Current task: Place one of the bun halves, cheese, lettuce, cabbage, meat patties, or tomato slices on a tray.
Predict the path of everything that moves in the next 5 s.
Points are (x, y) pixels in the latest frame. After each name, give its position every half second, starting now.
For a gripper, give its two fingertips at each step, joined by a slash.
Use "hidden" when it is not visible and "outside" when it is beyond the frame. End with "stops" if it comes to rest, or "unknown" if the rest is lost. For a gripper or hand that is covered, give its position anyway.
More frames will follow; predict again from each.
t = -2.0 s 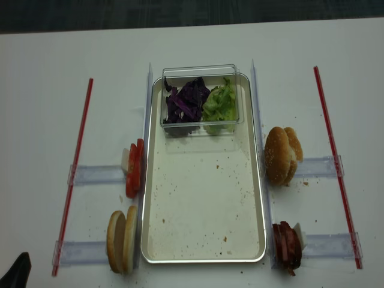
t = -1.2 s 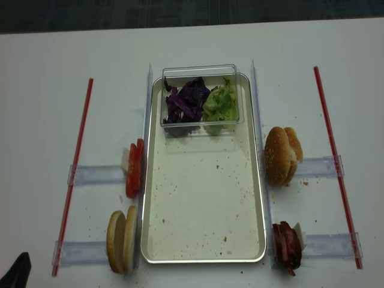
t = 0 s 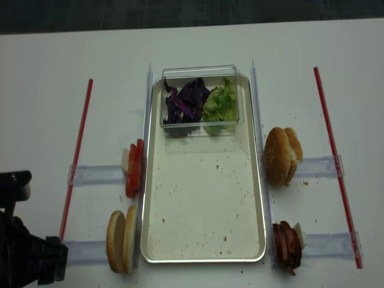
plain bun half: (130, 240) (130, 240) (130, 240) (130, 240) (130, 240) (130, 240) (130, 240) (130, 240) (130, 240) (129, 237) (133, 221)
robot's left gripper: outside/(37, 272) outside/(37, 243) (4, 234)/(43, 227) (64, 231)/(102, 226) (112, 230)/(152, 226) (116, 222)/(155, 218) (121, 225)/(158, 223) (117, 231)/(147, 230) (126, 229)/(138, 228) (129, 228)/(132, 228) (131, 210)/(134, 210)

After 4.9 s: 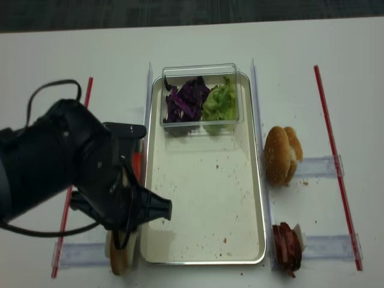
plain bun half: (131, 229) (137, 198) (164, 185) (180, 185) (196, 184) (212, 184) (212, 182) (211, 183) stops
robot's left gripper: (129, 222)/(131, 222) (134, 184)/(137, 184) (174, 167)/(176, 167) (225, 151)/(228, 150) (226, 157)/(228, 157) (226, 163)/(227, 163) (223, 168)/(225, 167) (211, 166)/(225, 161) (196, 172)/(220, 164) (196, 168)/(221, 161) (200, 143)/(226, 135)

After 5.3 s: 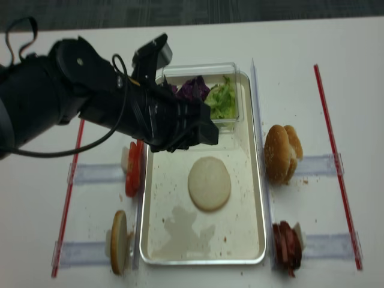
robot's left gripper: (200, 134)/(227, 126) (163, 150)/(191, 147) (121, 160)/(150, 162) (73, 155)/(103, 154) (10, 156)/(41, 151) (4, 174)/(36, 168) outside/(22, 225) outside/(14, 250) outside/(5, 248) outside/(2, 252) outside/(3, 252)

